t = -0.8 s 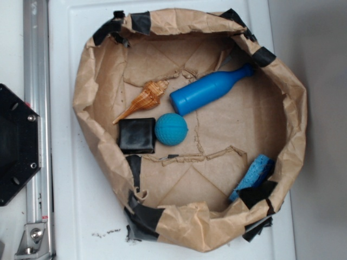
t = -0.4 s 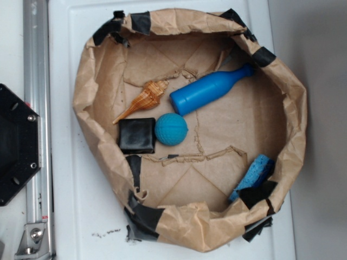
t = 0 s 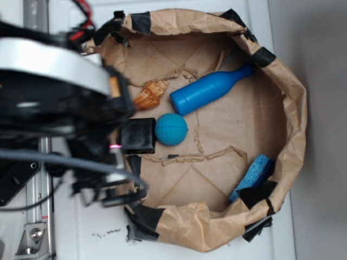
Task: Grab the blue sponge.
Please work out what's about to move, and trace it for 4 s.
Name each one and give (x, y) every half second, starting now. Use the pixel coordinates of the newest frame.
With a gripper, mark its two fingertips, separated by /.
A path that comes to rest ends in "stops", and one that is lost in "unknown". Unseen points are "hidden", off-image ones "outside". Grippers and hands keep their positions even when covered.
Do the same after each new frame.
black robot gripper: (111, 89)/(108, 144) (192, 105)/(189, 149) (244, 156)/(266, 187) (242, 156)/(264, 187) (241, 157)/(262, 187) (239, 157)/(261, 187) (228, 159)/(248, 189) (216, 148)/(233, 174) (199, 126)/(214, 150)

